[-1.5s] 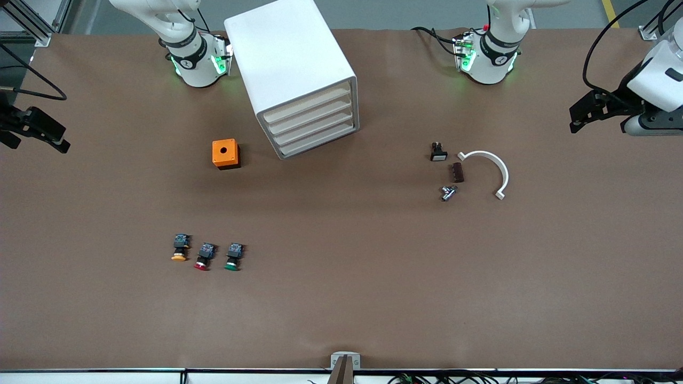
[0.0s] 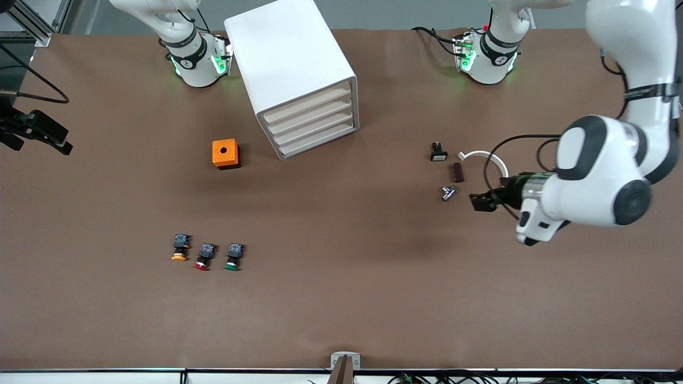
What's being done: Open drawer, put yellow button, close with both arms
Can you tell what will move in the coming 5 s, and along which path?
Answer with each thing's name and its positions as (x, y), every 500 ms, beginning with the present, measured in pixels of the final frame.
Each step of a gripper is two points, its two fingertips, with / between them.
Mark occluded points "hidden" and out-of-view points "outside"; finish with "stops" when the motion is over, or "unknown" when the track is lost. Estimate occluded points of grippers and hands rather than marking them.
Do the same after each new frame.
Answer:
yellow push button: (180, 247) (180, 247) (180, 247) (180, 247) (180, 247) (180, 247) (180, 247) (179, 246) (170, 238) (203, 203) (247, 169)
white drawer: (297, 79) (297, 79) (297, 79) (297, 79) (297, 79) (297, 79) (298, 82) (306, 99) (315, 121) stops
robot's left gripper: (474, 196)/(502, 181) (410, 192)/(432, 169) (393, 185)/(403, 155) (358, 151)/(360, 125) (331, 127)/(328, 111) (322, 112)/(317, 99) (315, 98)/(314, 95) (328, 124)/(327, 121) (334, 144)/(334, 141) (345, 162)/(341, 146) (404, 199)/(400, 176)
robot's right gripper: (23, 147)/(68, 151) (50, 178)/(91, 182) (90, 214)/(124, 217) (134, 233)/(164, 235) (158, 237)/(185, 239) (165, 237)/(190, 239) (172, 237)/(189, 238) (175, 238)/(186, 239) (165, 227)/(178, 229) (206, 185)/(219, 191) (255, 147)/(265, 158)

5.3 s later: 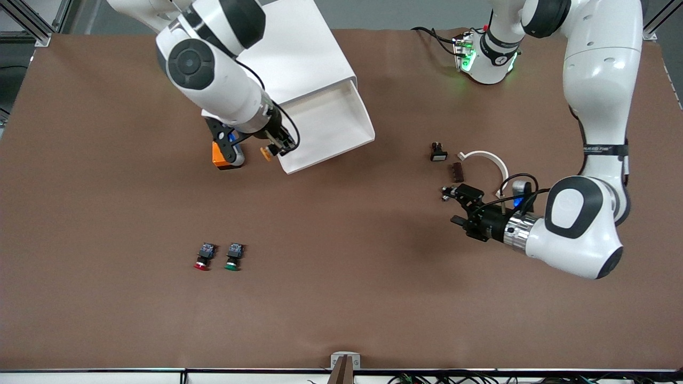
yellow push button: (273, 149) (306, 139) (312, 141) (318, 144) (322, 145) (322, 145) (322, 145) (322, 145) hidden hidden hidden
white drawer: (317, 125) (317, 125) (317, 125) (317, 125) (317, 125) (317, 125) (317, 125) (317, 125) (310, 109) (299, 85) (297, 79)
robot's left gripper: (450, 216)/(443, 191) (492, 215)/(490, 179) (497, 207)/(510, 172) (470, 210)/(491, 180) (427, 213)/(455, 191) (378, 202)/(409, 190) (351, 186)/(381, 177) (330, 171)/(361, 164) (313, 151)/(343, 146) (299, 129)/(328, 123) (296, 122)/(324, 114)
robot's right gripper: (284, 133)/(292, 146) (317, 124)/(322, 137) (325, 130)/(330, 142) (329, 132)/(333, 147) (291, 147)/(301, 179) (212, 172)/(232, 201) (126, 190)/(158, 206) (54, 181)/(92, 188) (32, 176)/(75, 180) (36, 171)/(78, 174) (28, 171)/(70, 174)

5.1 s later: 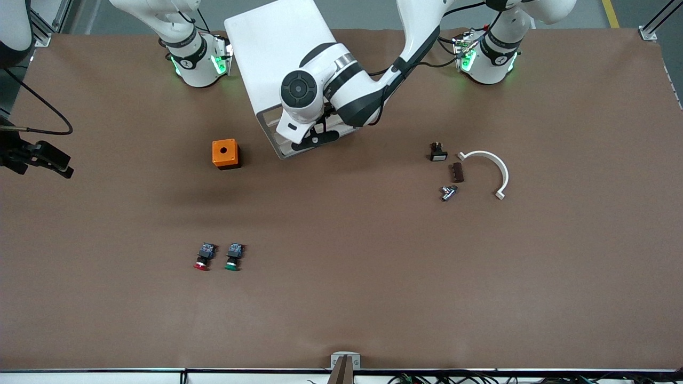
robot's left gripper: (296, 122)/(324, 114) (321, 160)/(349, 147) (416, 202)/(445, 183) (523, 211)/(556, 192) (569, 194)/(606, 176) (584, 171)/(626, 157) (600, 138)/(645, 128) (596, 130)/(641, 123) (594, 131)/(639, 124) (590, 129)/(636, 122) (577, 124)/(622, 119)

